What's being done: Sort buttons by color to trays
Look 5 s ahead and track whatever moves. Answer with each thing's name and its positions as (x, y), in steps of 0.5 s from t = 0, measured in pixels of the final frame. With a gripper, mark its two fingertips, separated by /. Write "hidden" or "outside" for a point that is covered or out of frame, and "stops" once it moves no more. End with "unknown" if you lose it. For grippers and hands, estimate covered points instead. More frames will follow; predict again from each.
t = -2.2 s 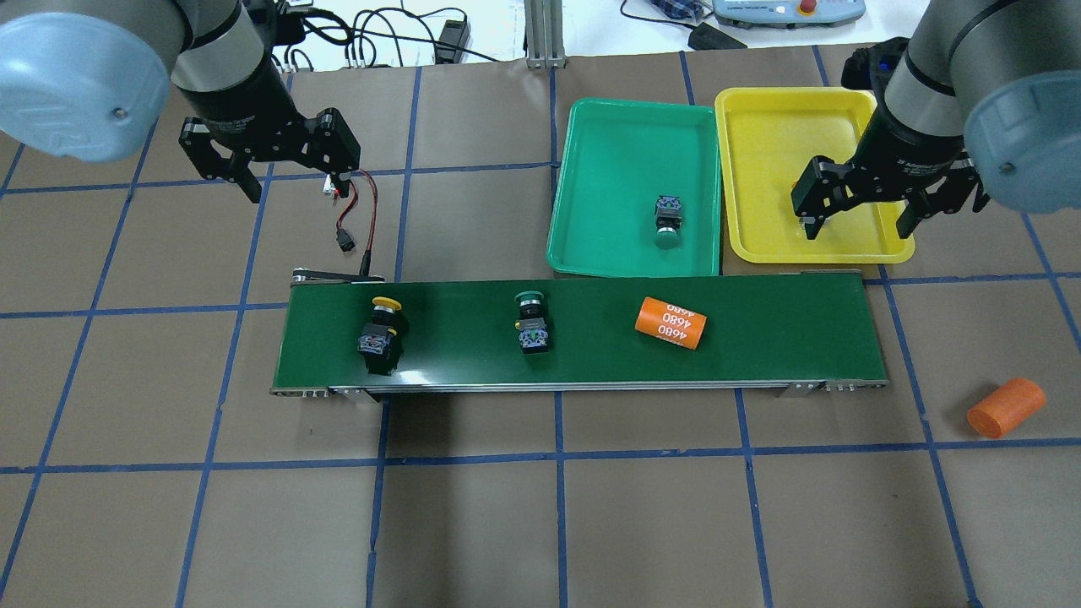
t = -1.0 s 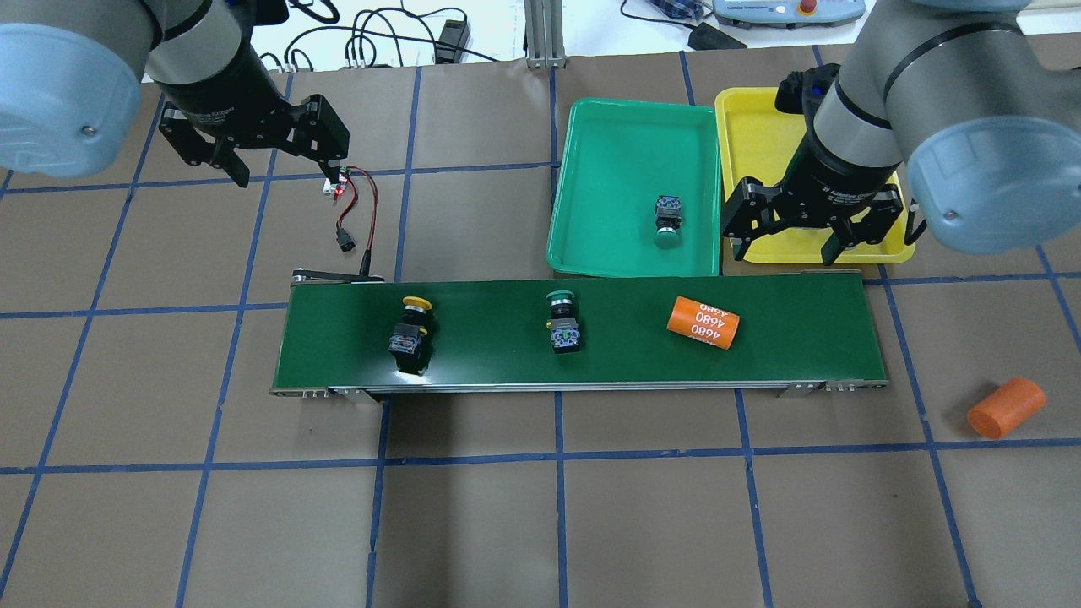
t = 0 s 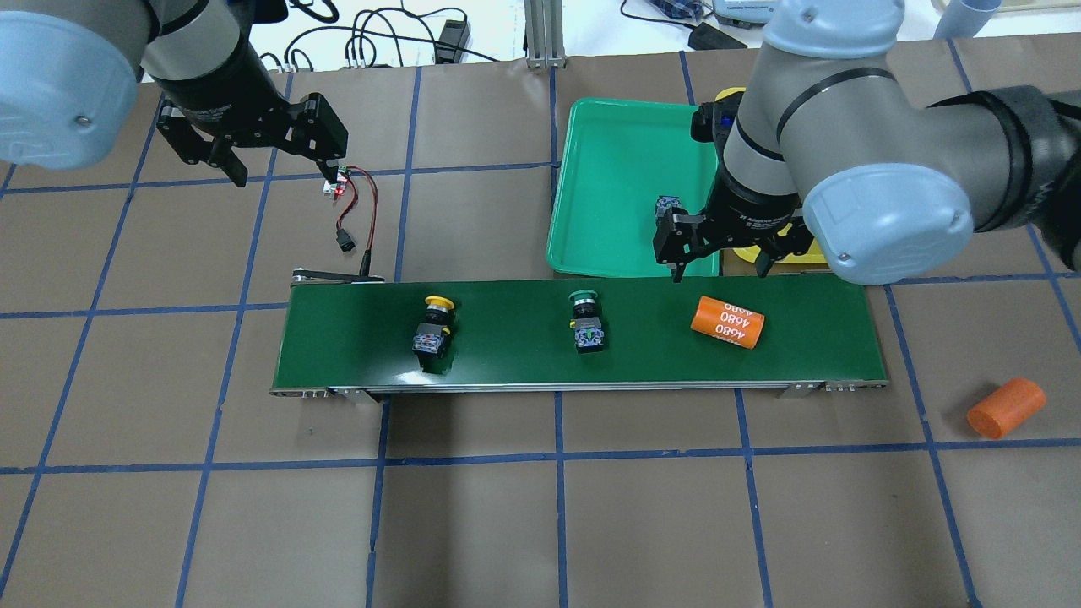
green-capped push button: (586, 321) (597, 321) (611, 321) (625, 321) (636, 321) (644, 280) (652, 236) (647, 217) (640, 208) stops
yellow-capped push button: (434, 331) (443, 329) (458, 328) (471, 327) (482, 326) (497, 325) (512, 324) (525, 324) (537, 324) (551, 324) (564, 324)
orange cylinder marked 4680: (728, 323) (738, 323) (753, 323) (766, 322) (778, 321) (793, 320) (809, 319) (823, 319) (838, 319) (852, 319) (866, 317)
robot's right gripper: (680, 275)/(757, 271) (625, 280)/(697, 277) (603, 296)/(671, 295) (603, 313)/(669, 312) (606, 315)/(665, 315) (632, 300)/(655, 299) (642, 233)/(665, 233) (642, 185)/(664, 184) (626, 194)/(656, 192) (619, 193)/(681, 189) (653, 238)/(725, 235)

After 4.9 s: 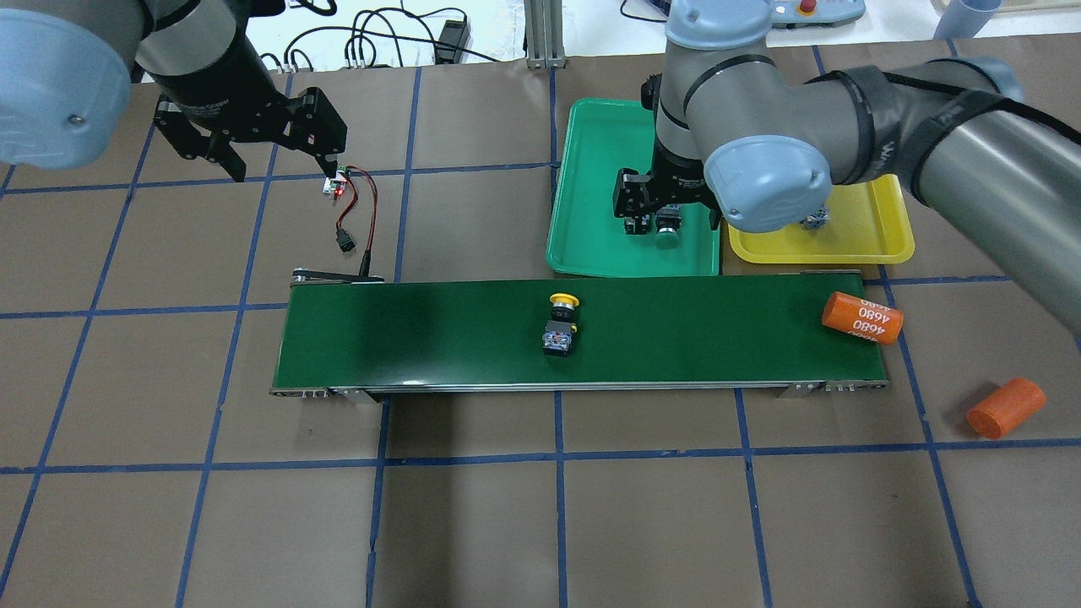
yellow-capped push button: (561, 324) (573, 324) (587, 324) (600, 324) (612, 323) (625, 321) (639, 318) (653, 316) (683, 270) (733, 212) (775, 194)
orange cylinder marked 4680: (863, 317) (889, 326) (956, 370) (958, 379) (958, 380) (958, 380) (958, 380) (958, 380) (958, 380) (958, 380) hidden
robot's right gripper: (641, 226)/(710, 223) (692, 279)/(770, 280) (685, 289)/(763, 291) (659, 293)/(734, 296) (632, 289)/(704, 289) (607, 302)/(675, 300) (609, 311)/(674, 310) (640, 311)/(663, 310) (671, 259)/(695, 258) (756, 185)/(780, 183) (767, 187)/(791, 183)

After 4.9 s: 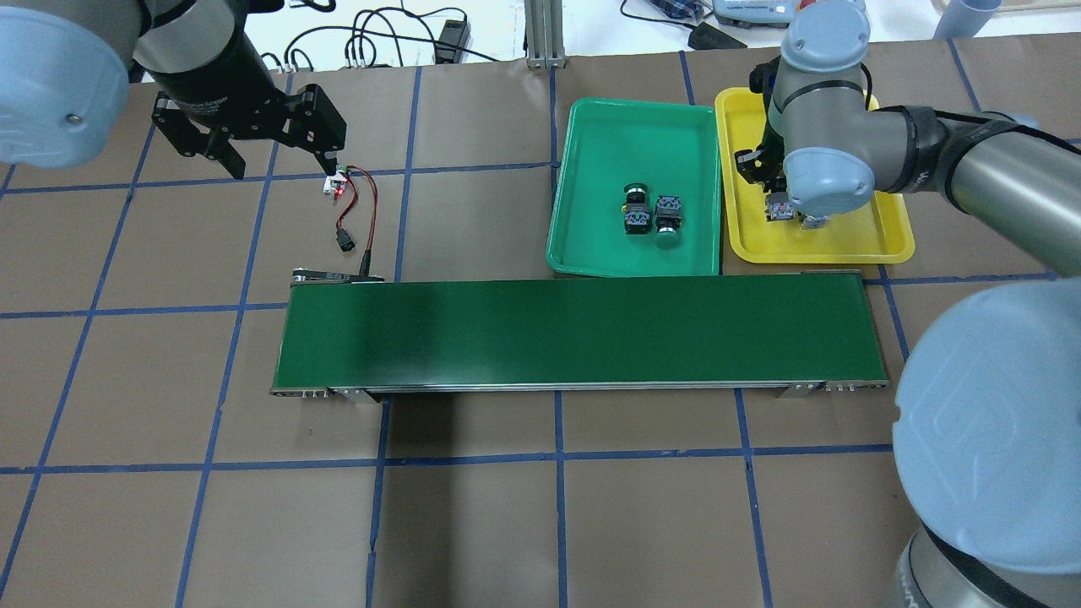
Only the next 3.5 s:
robot's right gripper: (769, 184)/(791, 181) (753, 188)/(813, 178) (764, 201)/(836, 191) (816, 230)/(908, 217) (828, 248)/(932, 238) (822, 261)/(928, 251) (817, 277)/(922, 267) (799, 298)/(901, 287)

